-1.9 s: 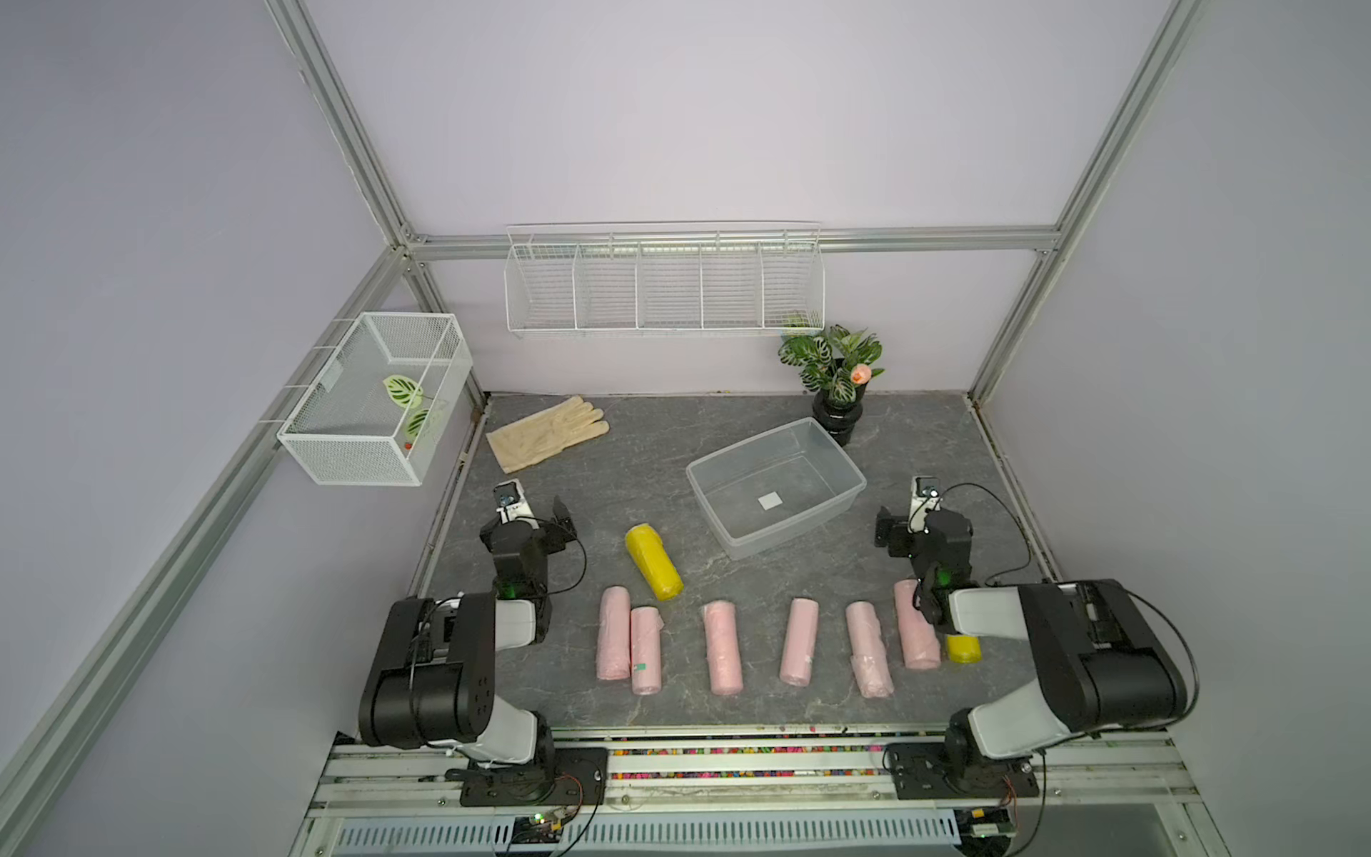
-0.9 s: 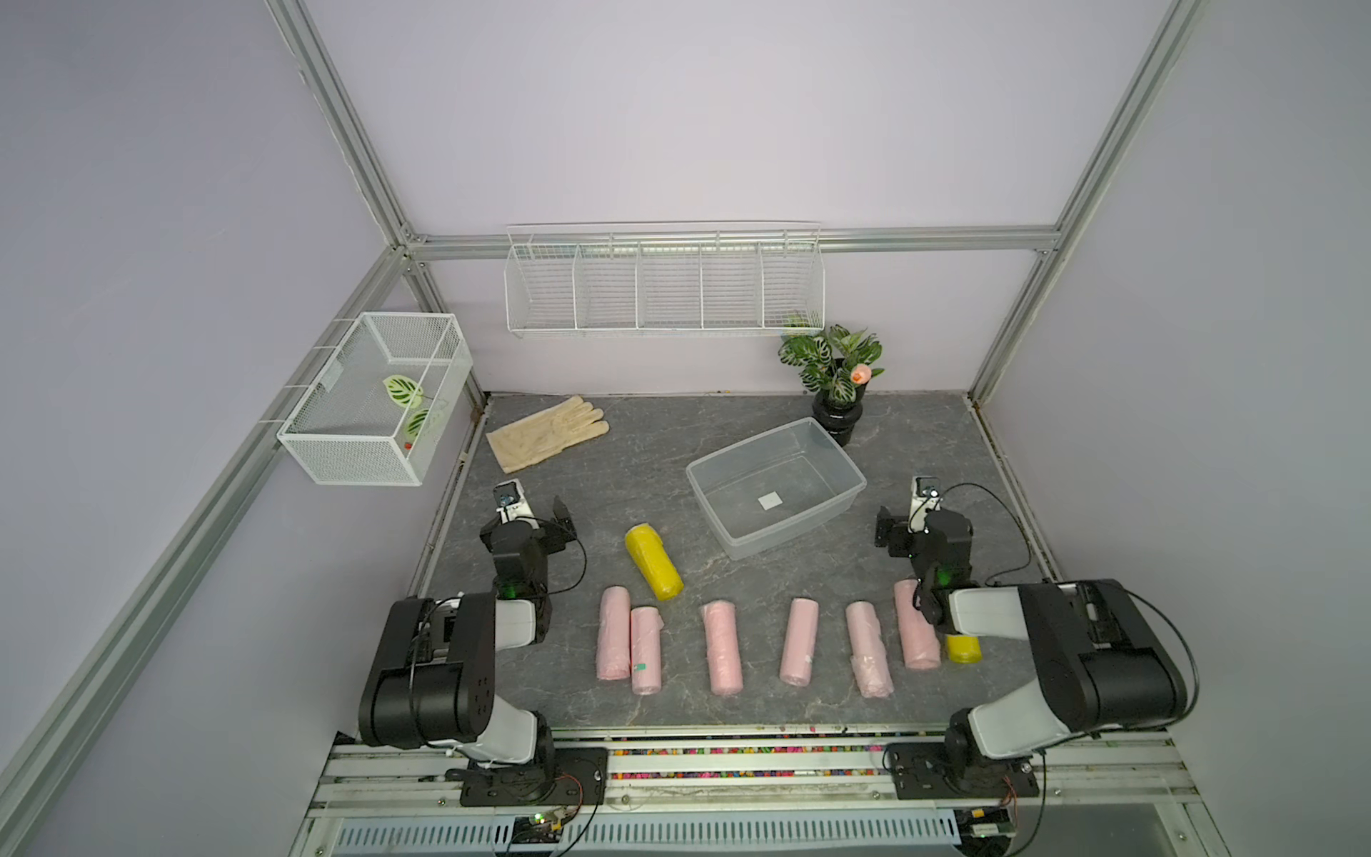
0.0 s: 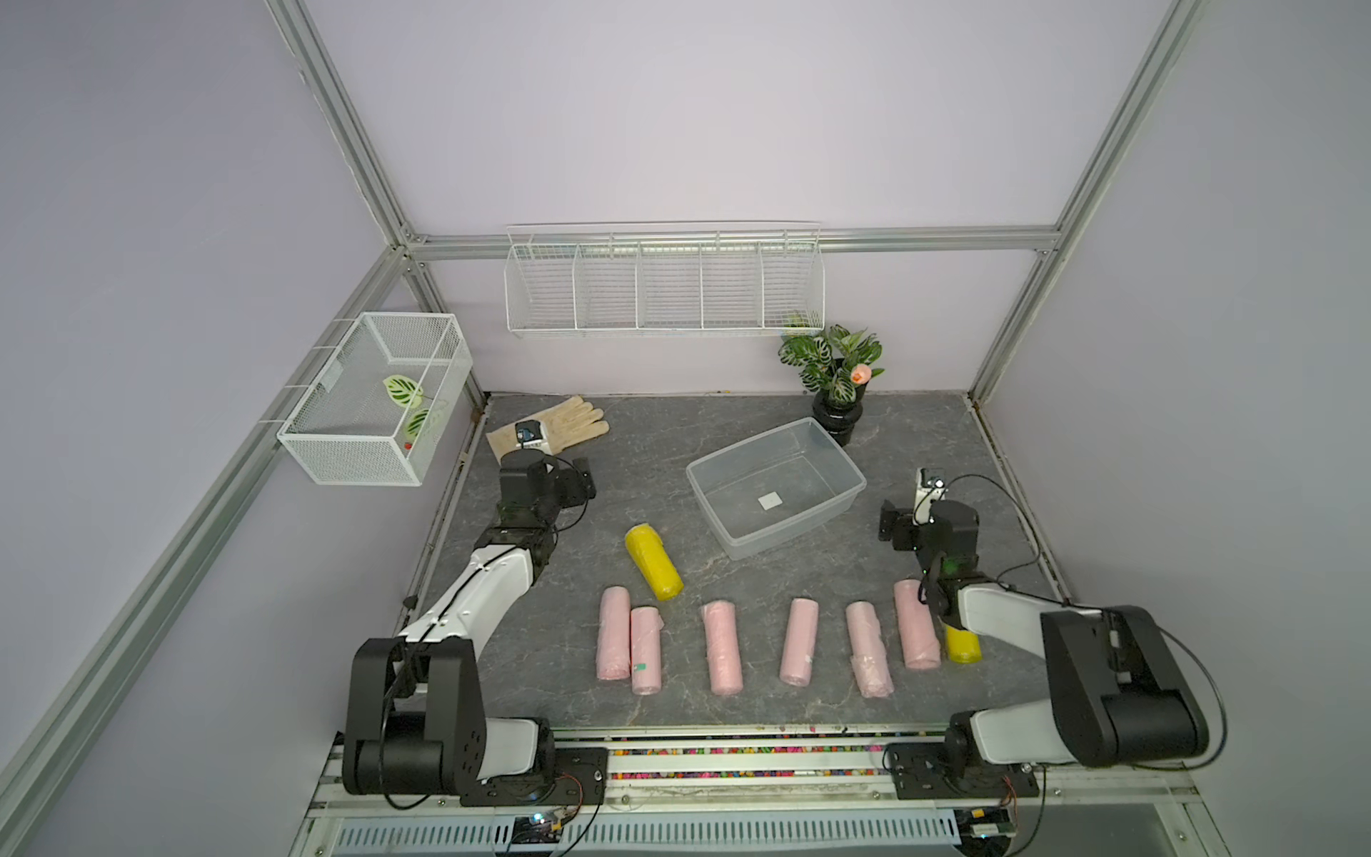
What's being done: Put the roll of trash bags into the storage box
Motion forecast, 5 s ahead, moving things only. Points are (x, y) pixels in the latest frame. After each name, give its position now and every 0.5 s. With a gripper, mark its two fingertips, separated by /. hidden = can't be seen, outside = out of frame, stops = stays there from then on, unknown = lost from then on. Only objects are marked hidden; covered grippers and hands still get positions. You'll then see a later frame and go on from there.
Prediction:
robot's left gripper: (540, 470)/(585, 461) (573, 479)/(620, 467) (641, 498)/(684, 488) (687, 504)/(730, 495) (688, 509)/(727, 502) (687, 505)/(720, 504) (693, 503)/(716, 506) (698, 500)/(717, 505) (693, 495)/(714, 502) (677, 515)/(708, 520) (669, 497)/(702, 502)
robot's right gripper: (885, 503)/(939, 504) (868, 491)/(923, 490) (839, 558)/(893, 558) (808, 609)/(862, 610) (795, 623)/(849, 626) (784, 641)/(838, 642) (780, 641)/(832, 644) (777, 646)/(829, 648) stops

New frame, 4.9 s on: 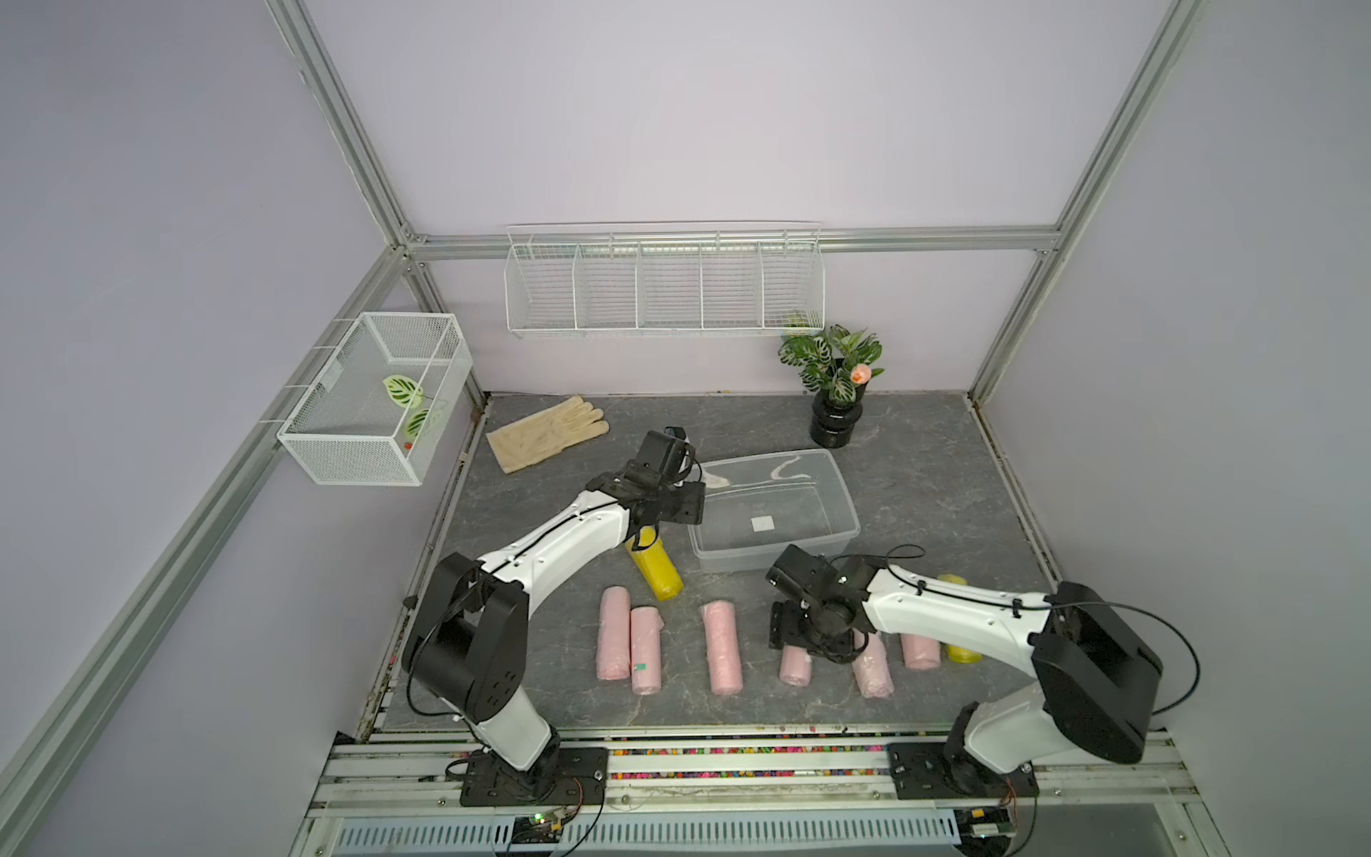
pink trash bag roll: (799, 641) (799, 641) (796, 631) (792, 613) (784, 556) (767, 513) (742, 507) (724, 512) (716, 520) (712, 526) (709, 529)
robot's left gripper: (669, 498)/(702, 502) (667, 505)/(700, 509) (667, 507)/(700, 512) (664, 509)/(698, 513) (647, 487)/(684, 488) (635, 495)/(672, 492) (637, 502)/(674, 499) (635, 511)/(671, 507) stops
robot's right gripper: (775, 641)/(823, 650) (778, 644)/(820, 654) (786, 644)/(814, 651) (782, 629)/(808, 634) (778, 559)/(804, 560) (751, 510)/(776, 509) (729, 506)/(750, 506) (711, 517)/(731, 518) (704, 524)/(723, 526) stops

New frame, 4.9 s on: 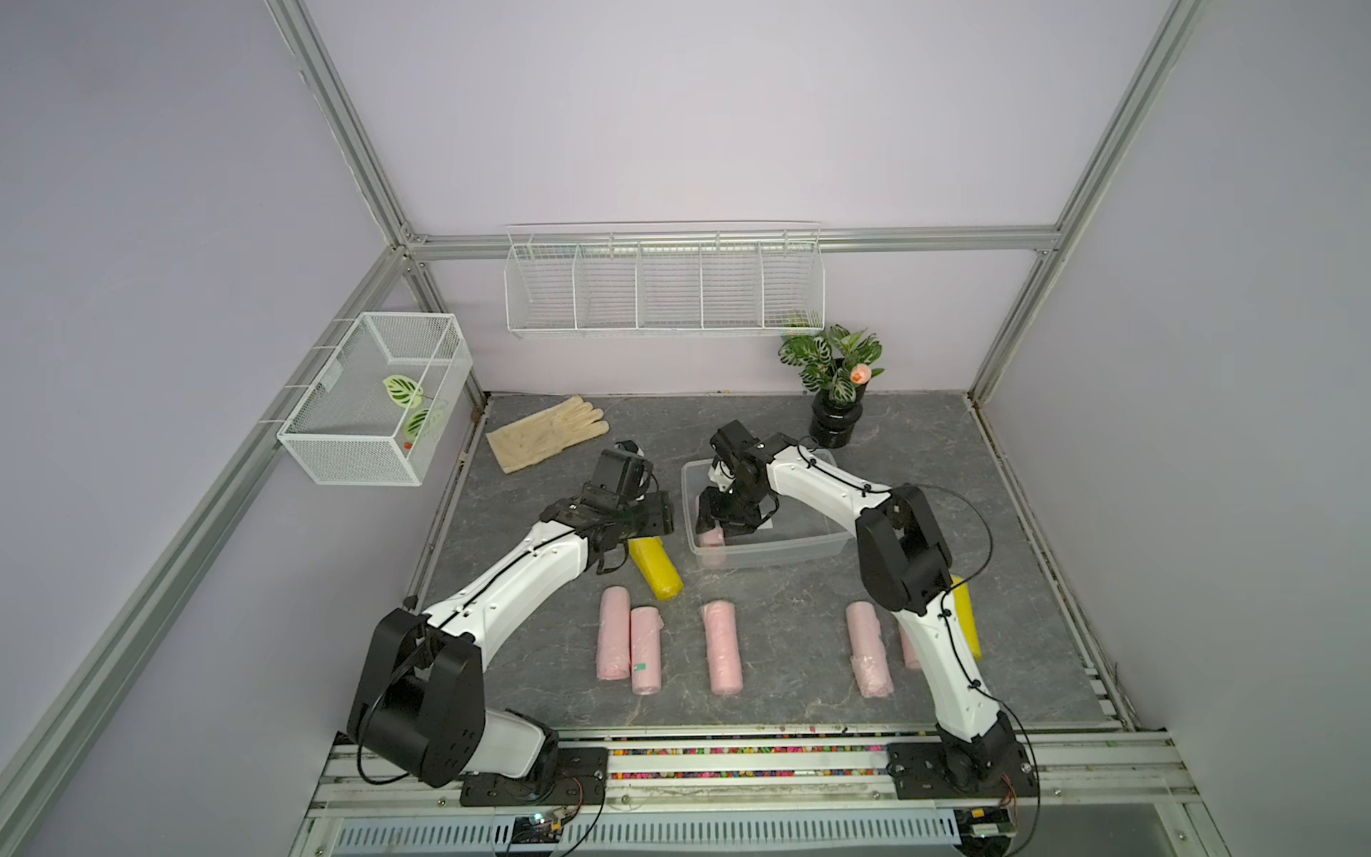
pink trash bag roll: (868, 649) (868, 649) (868, 649) (868, 649) (868, 649) (868, 649) (868, 649) (868, 649) (868, 649) (860, 622) (848, 576)
robot's left gripper: (635, 514)/(671, 510) (635, 514)/(671, 510) (637, 515)/(673, 511) (640, 515)/(676, 511) (655, 505)/(690, 503) stops
robot's right gripper: (697, 531)/(723, 534) (695, 522)/(721, 525) (708, 509)/(737, 510) (804, 567)/(844, 565) (842, 638)/(888, 639) (841, 642)/(887, 645) (841, 645)/(886, 647) (846, 652)/(886, 653) (850, 653)/(883, 654) (855, 652)/(880, 652) (831, 579)/(857, 580)

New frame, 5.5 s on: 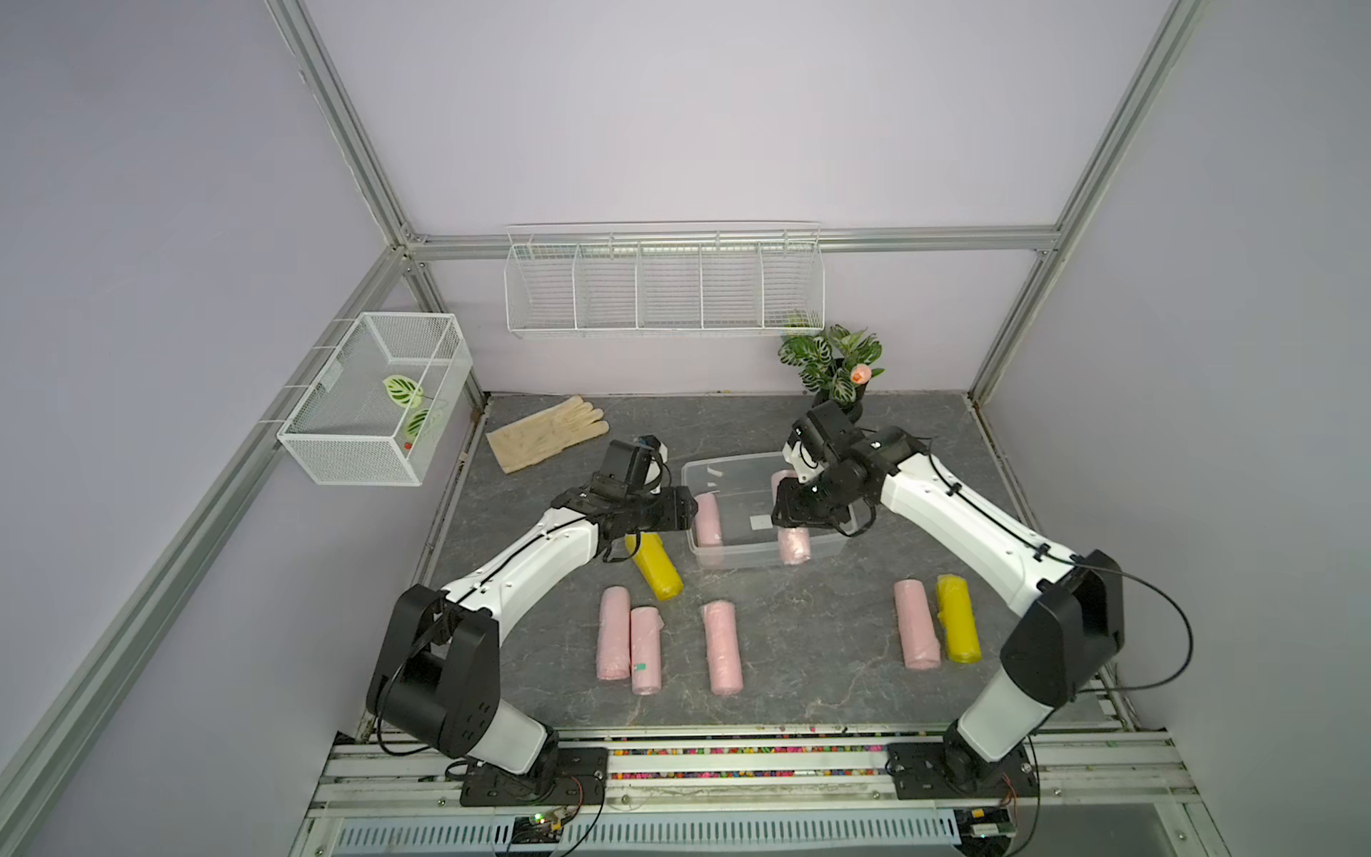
pink trash bag roll: (788, 518) (773, 514) (757, 509) (745, 512) (739, 526) stops
robot's right gripper: (774, 521)/(796, 521) (745, 502)/(765, 503) (739, 497)/(759, 499) (730, 512)/(749, 514) (723, 528)/(743, 531) (719, 527)/(744, 531) (714, 516)/(739, 520) (725, 507)/(751, 511) (821, 534)/(862, 536) (883, 618)/(936, 629) (884, 619)/(937, 632)

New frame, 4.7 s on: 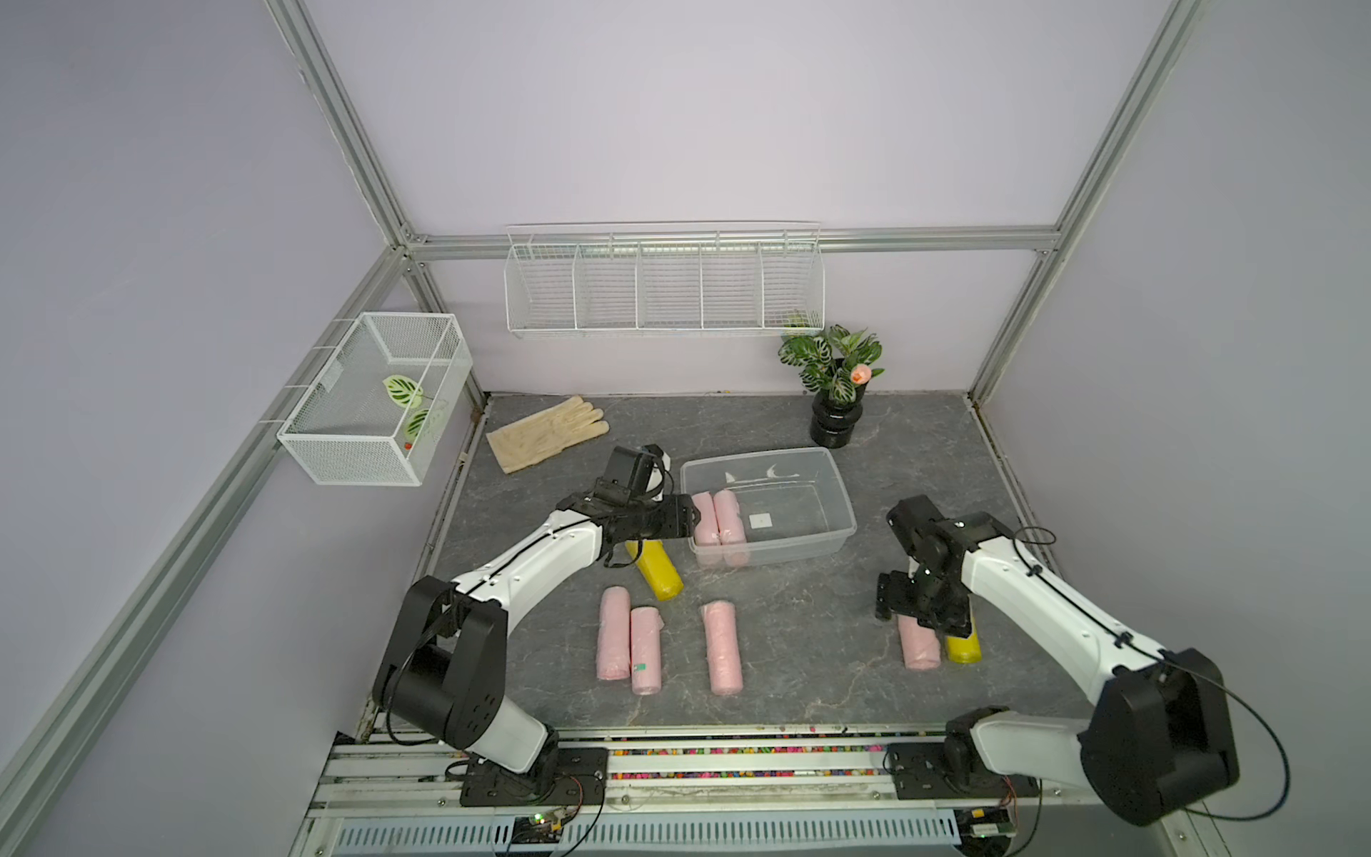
pink trash bag roll: (917, 623) (917, 623) (913, 623) (908, 623) (906, 624) (901, 563) (861, 499) (803, 467) (771, 486) (763, 499) (760, 508)
robot's right gripper: (885, 618)/(939, 630) (887, 616)/(939, 630) (885, 615)/(930, 626) (888, 620)/(923, 628) (888, 624)/(916, 633) (888, 562)/(915, 572) (851, 485)/(876, 492) (786, 464)/(808, 467) (755, 483)/(777, 485) (747, 495)/(768, 496) (746, 510)/(767, 512)

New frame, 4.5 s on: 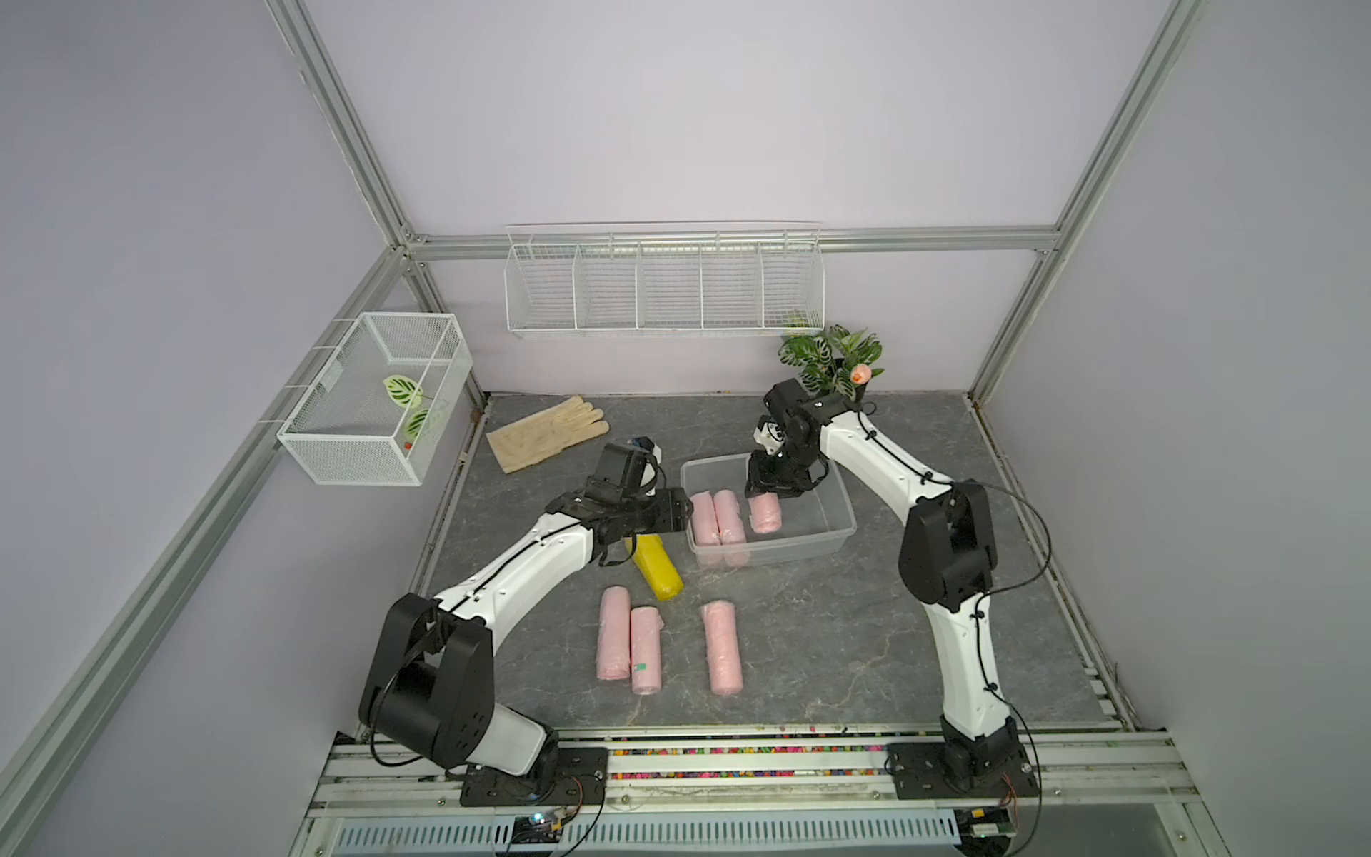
robot's left gripper: (657, 512)/(691, 509) (656, 514)/(691, 511) (655, 514)/(690, 511) (655, 514)/(689, 511) (655, 514)/(689, 511) (655, 514)/(689, 511) (655, 514)/(690, 511) (656, 514)/(691, 512) (656, 514)/(691, 512) (656, 514)/(690, 512) (662, 549)/(705, 546)
robot's right gripper: (747, 495)/(768, 496) (746, 510)/(767, 512) (743, 519)/(765, 522) (740, 519)/(765, 523) (738, 516)/(765, 519) (743, 499)/(775, 502) (856, 512)/(903, 522) (912, 572)/(967, 591) (922, 584)/(977, 602) (911, 569)/(963, 584) (904, 568)/(955, 583)

